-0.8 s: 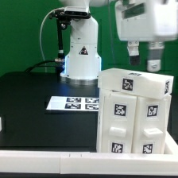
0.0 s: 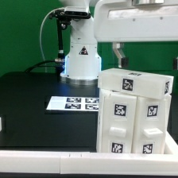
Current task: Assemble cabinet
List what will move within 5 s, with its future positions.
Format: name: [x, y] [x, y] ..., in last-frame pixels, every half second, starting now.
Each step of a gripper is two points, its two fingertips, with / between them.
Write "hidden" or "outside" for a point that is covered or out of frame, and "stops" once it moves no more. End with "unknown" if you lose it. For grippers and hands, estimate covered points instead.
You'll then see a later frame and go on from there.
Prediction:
white cabinet top: [135, 82] [135, 82] [135, 82] [136, 83] [137, 83] [138, 83] [139, 82] [140, 82] [141, 82] [142, 83] [142, 83]
white cabinet body with doors: [133, 123] [133, 123] [133, 123] [133, 123] [133, 123] [133, 123] [135, 123] [137, 122] [138, 122] [139, 123] [139, 123]
gripper: [126, 67]/[170, 69] [119, 68]/[163, 68] [118, 68]/[155, 67] [125, 79]/[151, 76] [125, 78]/[144, 77] [120, 77]/[148, 79] [123, 76]/[153, 80] [125, 75]/[149, 81] [137, 76]/[143, 81] [138, 75]/[145, 83] [137, 63]/[164, 67]

